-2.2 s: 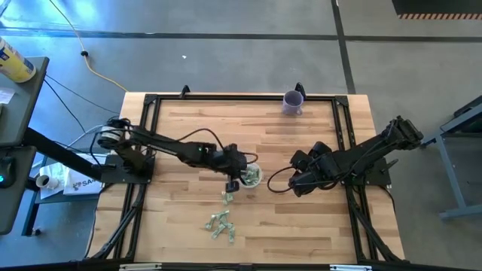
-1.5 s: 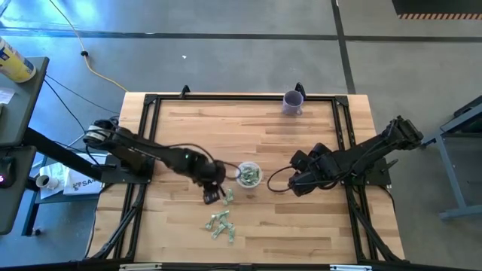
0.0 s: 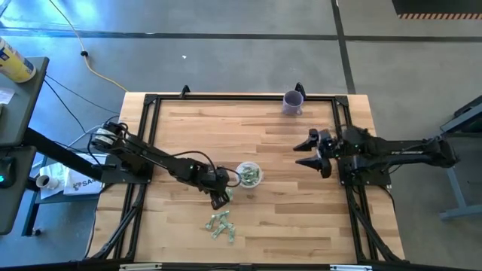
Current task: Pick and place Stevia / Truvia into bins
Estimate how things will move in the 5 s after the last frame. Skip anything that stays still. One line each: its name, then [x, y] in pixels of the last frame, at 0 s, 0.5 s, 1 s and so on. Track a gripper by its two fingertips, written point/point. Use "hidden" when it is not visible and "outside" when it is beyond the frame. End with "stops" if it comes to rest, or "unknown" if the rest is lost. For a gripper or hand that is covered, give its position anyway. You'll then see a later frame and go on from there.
robot's left gripper: [222, 189]/[225, 195] [220, 193]/[223, 199] [219, 193]/[222, 199] [221, 191]/[223, 197] [221, 191]/[224, 196] [231, 195]/[229, 202] [234, 190]/[228, 199] [214, 190]/[214, 190] [228, 178]/[228, 178] [240, 176]/[240, 176] [209, 179]/[208, 184]

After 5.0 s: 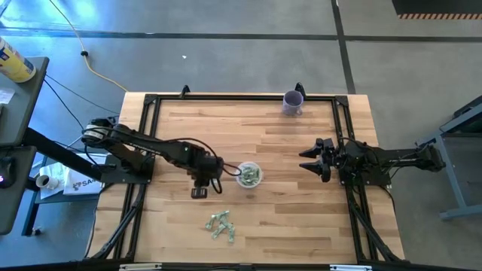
green sweetener packet: hidden hidden hidden hidden [203, 180] hidden hidden [252, 179] [250, 177] stops
robot's left gripper: [209, 179]/[208, 184] [216, 177]/[216, 188] [213, 181]/[213, 184] [243, 168]/[243, 168] [250, 167]/[251, 175] [210, 175]/[205, 186] [205, 178]/[202, 184] [243, 173]/[243, 174] [243, 166]/[243, 178] [204, 202]/[207, 212] [210, 215]/[216, 224]

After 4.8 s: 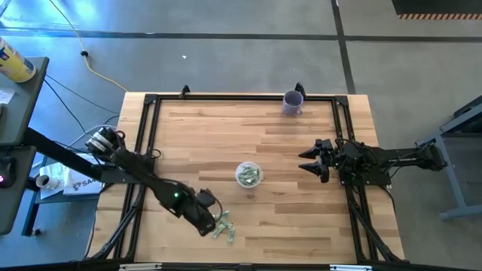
robot's left gripper: [205, 211]/[210, 220] [209, 214]/[215, 221] [209, 214]/[214, 220] [219, 191]/[219, 192] [255, 167]/[255, 168] [255, 172]/[257, 176] [235, 179]/[236, 189] [225, 206]/[227, 217] [223, 204]/[226, 213] [223, 186]/[223, 186] [254, 173]/[254, 174]

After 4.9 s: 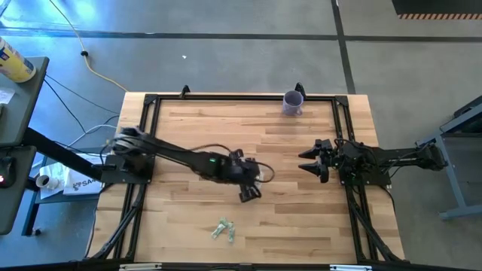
green sweetener packet: [226, 223] [226, 223] hidden hidden hidden hidden hidden hidden [255, 181] [253, 180] [251, 179]
robot's left gripper: [255, 174]/[255, 174] [248, 175]/[251, 187] [228, 223]/[226, 235] [231, 218]/[230, 226] [231, 214]/[231, 218] [224, 219]/[220, 226] [224, 217]/[220, 222] [209, 192]/[209, 193] [253, 176]/[253, 177] [242, 166]/[243, 178] [225, 226]/[221, 239]

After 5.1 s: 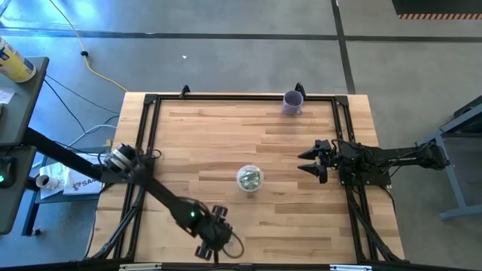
green sweetener packet: [231, 235] hidden hidden [231, 235] [231, 235] hidden hidden hidden hidden hidden [246, 182]
robot's left gripper: [225, 230]/[220, 242] [224, 224]/[222, 234] [224, 207]/[225, 208] [256, 174]/[256, 174] [253, 167]/[257, 178] [235, 214]/[243, 221] [227, 237]/[236, 243] [231, 201]/[231, 201] [249, 155]/[250, 155] [252, 176]/[255, 180] [262, 159]/[268, 170]

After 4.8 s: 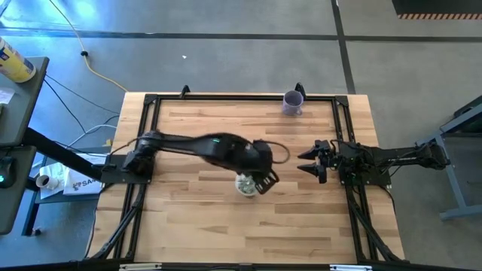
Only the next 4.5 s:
robot's left gripper: [259, 165]/[266, 174] [254, 155]/[261, 166] [269, 180]/[269, 183] [213, 172]/[213, 175] [189, 151]/[189, 158] [189, 143]/[190, 148] stops

